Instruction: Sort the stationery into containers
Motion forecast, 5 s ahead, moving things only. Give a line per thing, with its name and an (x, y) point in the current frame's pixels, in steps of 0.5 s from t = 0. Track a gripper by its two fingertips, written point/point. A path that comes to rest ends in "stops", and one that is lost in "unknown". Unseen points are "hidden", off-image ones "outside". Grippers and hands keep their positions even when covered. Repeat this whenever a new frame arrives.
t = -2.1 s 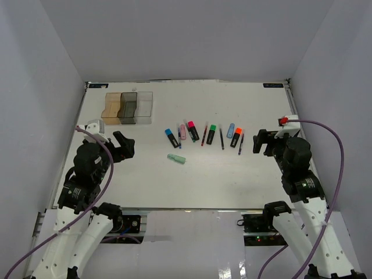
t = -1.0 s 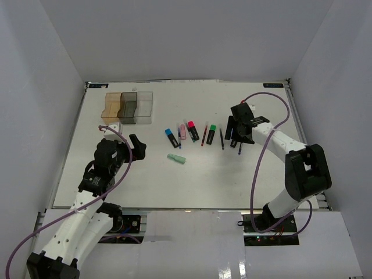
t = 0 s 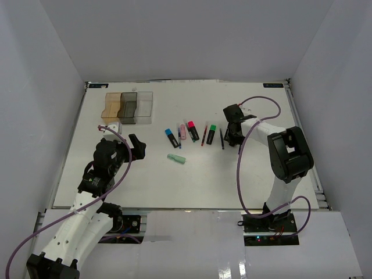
orange-capped black highlighter: (235, 137) (233, 132) (215, 117) (207, 121) (202, 119) (155, 106) (113, 97) (112, 108) (114, 113) stops
robot's left gripper: (127, 145)/(145, 144) (136, 143)/(152, 141) (178, 130)/(191, 128) (201, 123)/(212, 121) (206, 119)/(209, 118) (146, 99)/(150, 98) (109, 93)/(112, 92) (109, 104)/(116, 103) (115, 103)/(129, 97) (160, 131)/(174, 124) (165, 139)/(176, 133)
robot's right gripper: (230, 141)/(237, 143) (232, 136)/(238, 137) (211, 127)/(216, 126) (205, 131)/(209, 130) (202, 131)/(211, 129) (207, 137)/(223, 132) (211, 151)/(227, 144) (212, 154)/(228, 147) (214, 152)/(230, 145) (216, 152)/(232, 145) (217, 152)/(234, 145)

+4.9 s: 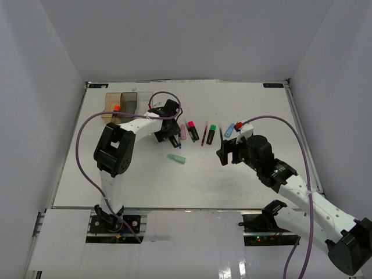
blue-capped black highlighter: (171, 138) (170, 139) (149, 122) (117, 103) (114, 108) hidden (113, 109) stops
robot's left gripper: (164, 140)/(175, 134) (167, 138)/(172, 136) (156, 122)/(161, 121) (110, 95)/(116, 94) (107, 103)/(113, 103) (108, 101)/(125, 98) (152, 122)/(169, 119) (141, 138)/(159, 138) (138, 138)/(156, 138) (139, 139)/(157, 139) (152, 134)/(167, 132)
robot's right gripper: (217, 152)/(234, 145) (217, 153)/(234, 146) (218, 152)/(234, 145) (217, 153)/(233, 146) (216, 154)/(232, 146) (216, 154)/(232, 146) (214, 152)/(231, 145) (204, 141)/(220, 140) (206, 143)/(218, 143) (208, 140)/(215, 140) (213, 140)/(218, 140)

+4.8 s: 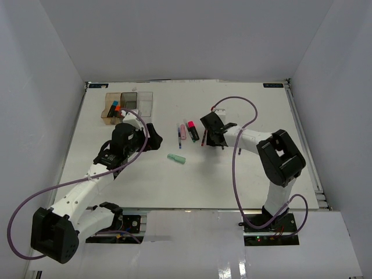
green-capped black highlighter: hidden hidden (198, 123) (195, 123) hidden (112, 105) (111, 108) (111, 110) hidden (111, 110) (111, 110)
robot's left gripper: (145, 139)/(162, 138) (171, 128)/(185, 126) (195, 127)/(205, 126) (200, 126)/(202, 126) (152, 104)/(155, 104) (110, 100)/(113, 100) (105, 107)/(118, 106) (104, 108)/(121, 101) (129, 143)/(144, 139) (130, 140)/(145, 137) (136, 137)/(150, 133)
robot's right gripper: (211, 141)/(216, 142) (202, 136)/(207, 135) (196, 134)/(201, 132) (194, 136)/(203, 133) (199, 145)/(215, 138) (204, 156)/(219, 148) (204, 157)/(219, 148) (192, 140)/(205, 133) (192, 134)/(200, 130) (194, 135)/(201, 131) (196, 133)/(200, 130)

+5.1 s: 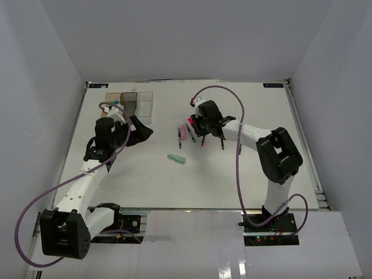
pink-capped black highlighter: (194, 127) (189, 125) (189, 125) (177, 124) (137, 112) (115, 107) (116, 112) (116, 112) (116, 112) (116, 112) hidden
mint green correction tape: (177, 159) (177, 159) (177, 159) (177, 159) (177, 159) (177, 159) (177, 159) (177, 159) (177, 159) (175, 158) (163, 143)
robot's left gripper: (139, 135)/(153, 131) (175, 126)/(189, 123) (193, 125)/(196, 124) (178, 118)/(181, 118) (115, 96)/(118, 96) (106, 103)/(115, 103) (106, 103)/(124, 97) (152, 156)/(167, 147) (170, 164)/(181, 157) (173, 161)/(181, 156) (169, 159)/(173, 157)
robot's right gripper: (195, 131)/(200, 129) (190, 133)/(194, 130) (191, 135)/(196, 133) (189, 139)/(205, 132) (203, 155)/(218, 147) (205, 161)/(220, 152) (207, 163)/(222, 153) (209, 161)/(224, 151) stops

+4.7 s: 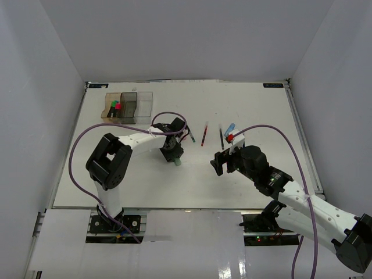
mint green correction tape: (175, 158) (154, 131) (134, 105) (127, 105) (125, 109) (125, 109) (125, 109) (125, 109) (125, 109) hidden hidden
robot's left gripper: (173, 160)/(178, 157) (163, 156)/(167, 154) (130, 105)/(135, 104) (120, 105)/(132, 105) (146, 105)/(160, 103) (180, 132)/(189, 131) (181, 133)/(188, 132) (181, 133)/(188, 132) (181, 133)/(186, 132) (149, 103)/(154, 102) (128, 102)/(134, 102)

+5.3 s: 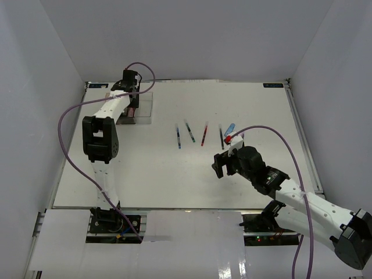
light blue correction tape: (230, 130) hidden (230, 130) (230, 130) hidden (193, 137) (192, 137) (170, 122) (139, 104) (132, 109) (128, 111)
robot's left gripper: (123, 106)/(132, 106) (120, 110)/(137, 108) (126, 138)/(143, 134) (130, 139)/(146, 137) (139, 140)/(153, 136) (171, 137)/(184, 133) (192, 137)/(197, 135) (185, 129)/(187, 128) (137, 98)/(140, 97) (125, 106)/(131, 107) (130, 104)/(145, 102)
robot's right gripper: (212, 165)/(228, 156) (215, 143)/(234, 140) (222, 127)/(239, 130) (226, 132)/(237, 134) (228, 137)/(233, 138) (195, 142)/(200, 141) (189, 143)/(194, 141) (187, 146)/(203, 140) (204, 157)/(220, 150) (207, 163)/(223, 155) (208, 161)/(224, 153)

